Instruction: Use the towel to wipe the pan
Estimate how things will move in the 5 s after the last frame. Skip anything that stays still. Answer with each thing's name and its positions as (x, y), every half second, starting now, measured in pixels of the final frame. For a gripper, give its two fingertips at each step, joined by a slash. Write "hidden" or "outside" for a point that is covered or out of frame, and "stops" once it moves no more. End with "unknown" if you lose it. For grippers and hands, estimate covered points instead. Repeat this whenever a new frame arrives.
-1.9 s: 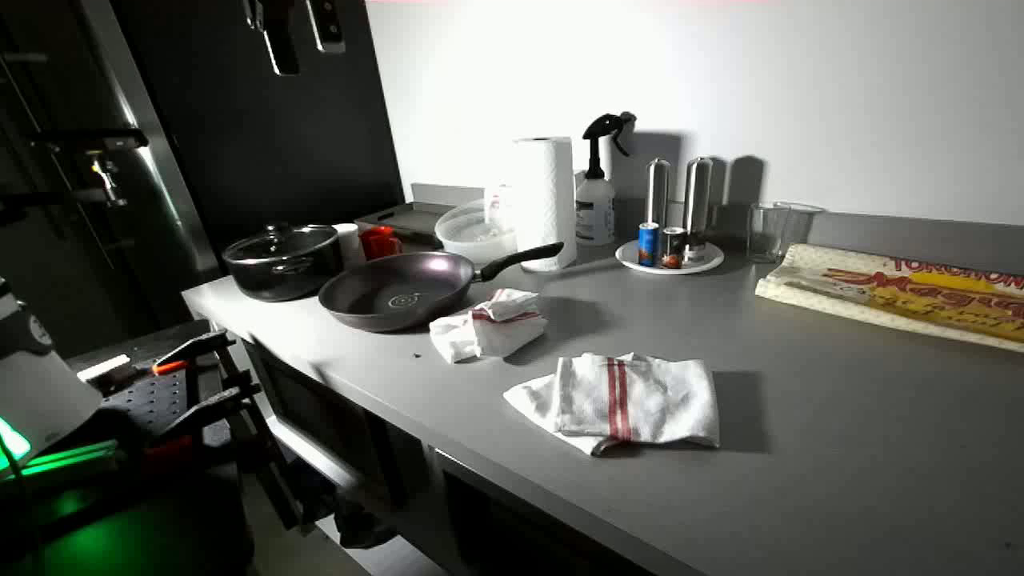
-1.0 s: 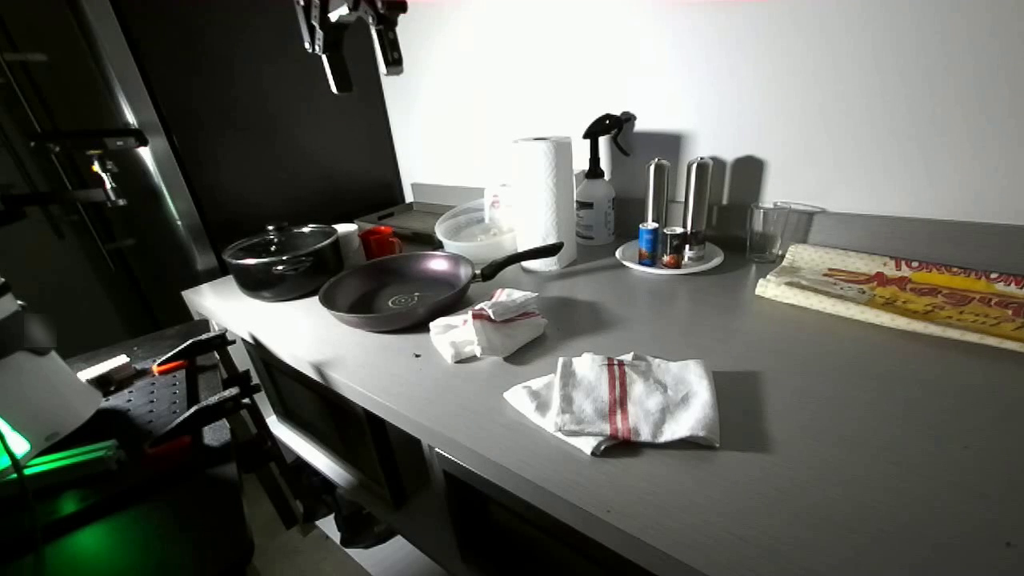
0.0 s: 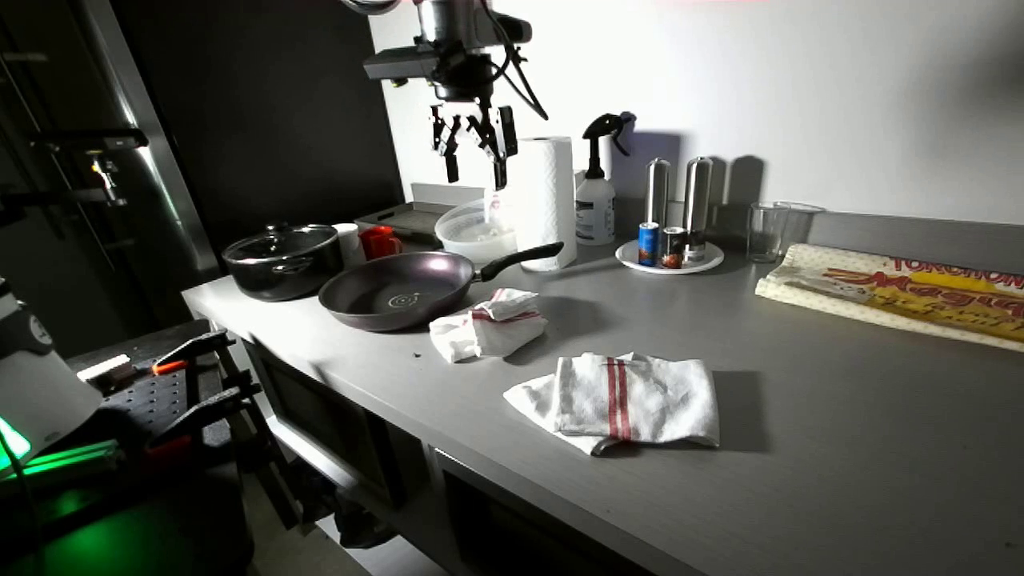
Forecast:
crumpled white towel with red stripes: (488, 326) (488, 326) (488, 326) (488, 326) (488, 326) (488, 328) (488, 330) (503, 317) (515, 284) (511, 239) (483, 226)
gripper: (500, 192)/(457, 185) (518, 232)/(479, 222) (531, 267)/(499, 254) (526, 298)/(501, 281) (514, 323)/(495, 303) (503, 338)/(487, 318) (499, 336)/(491, 326) (503, 325)/(501, 323) (525, 276)/(522, 274) (515, 202)/(510, 201) (468, 176)/(462, 177)

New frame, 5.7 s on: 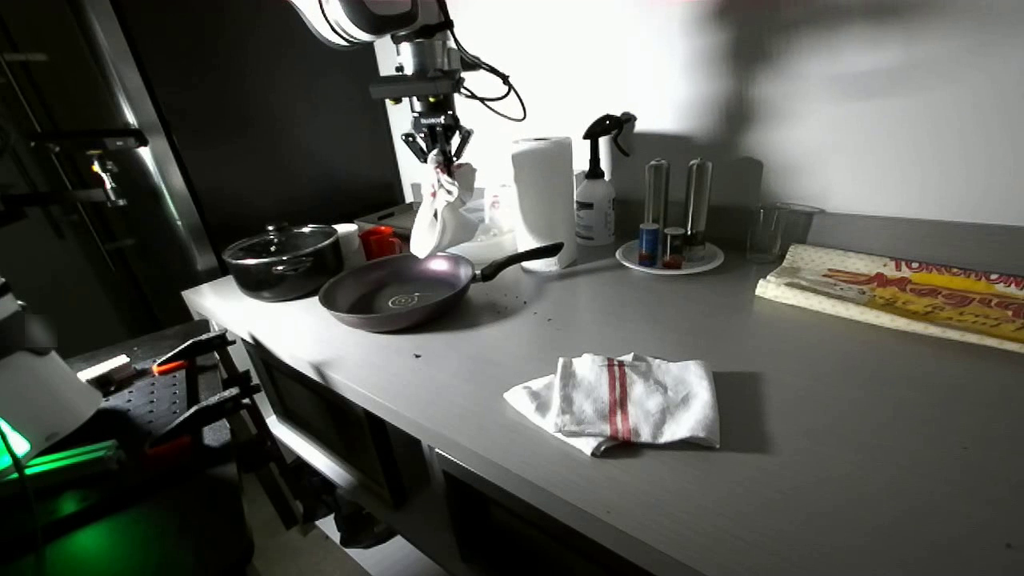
crumpled white towel with red stripes: (443, 208) (440, 237) (431, 258) (416, 271) (419, 282) (415, 284) (402, 283) (383, 282) (370, 290) (384, 295) (408, 298)
gripper: (450, 187)/(444, 187) (449, 216)/(442, 216) (437, 236)/(431, 236) (427, 259)/(421, 259) (435, 288)/(430, 289) (438, 287)/(433, 288) (416, 283)/(411, 284) (396, 284)/(391, 285) (384, 292)/(378, 294) (387, 303)/(381, 304) (426, 305)/(421, 306)

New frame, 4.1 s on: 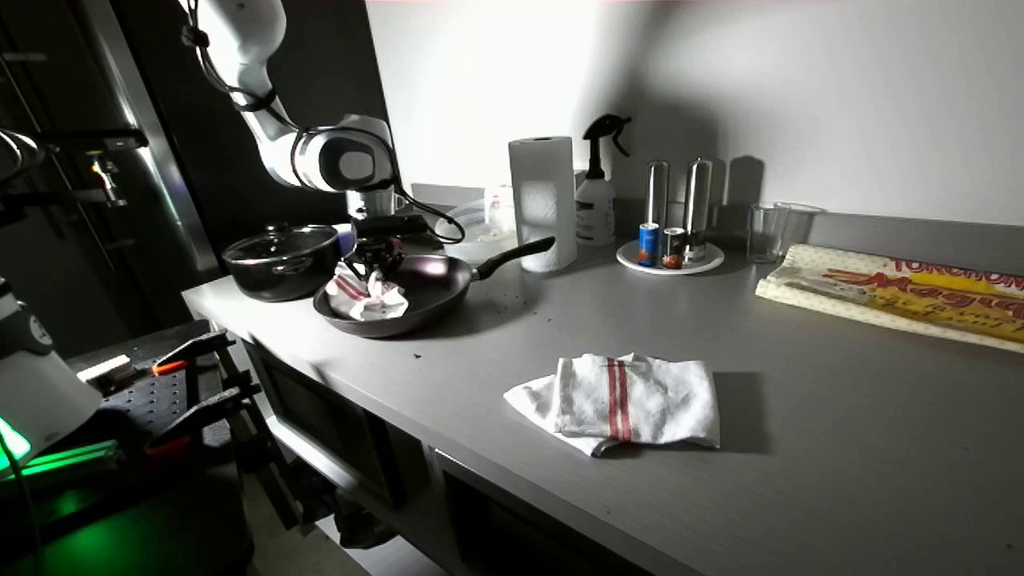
crumpled white towel with red stripes: (366, 293) (390, 296) (411, 296) (417, 288) (406, 283) (388, 290) (381, 291) (407, 278) (433, 266) (453, 269) (467, 289)
gripper: (381, 296)/(376, 296) (396, 305)/(390, 305) (433, 304)/(427, 305) (437, 289)/(432, 291) (417, 279)/(413, 281) (389, 284)/(384, 286) (398, 299)/(392, 301) (431, 291)/(425, 293) (447, 253)/(442, 255) (477, 227)/(472, 230) (499, 244)/(494, 246)

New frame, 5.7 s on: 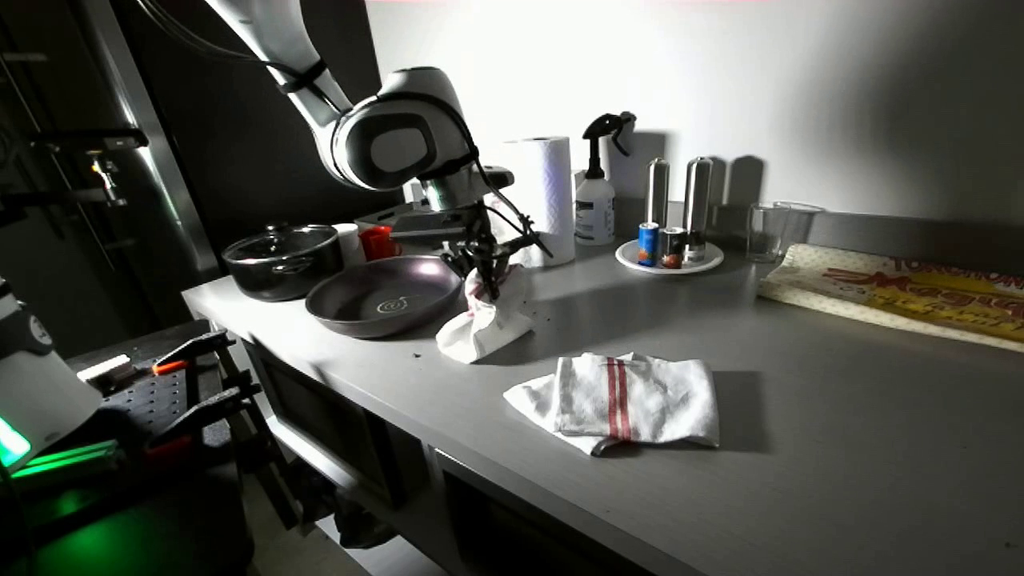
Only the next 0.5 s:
gripper: (495, 300)/(489, 300) (496, 324)/(489, 323)

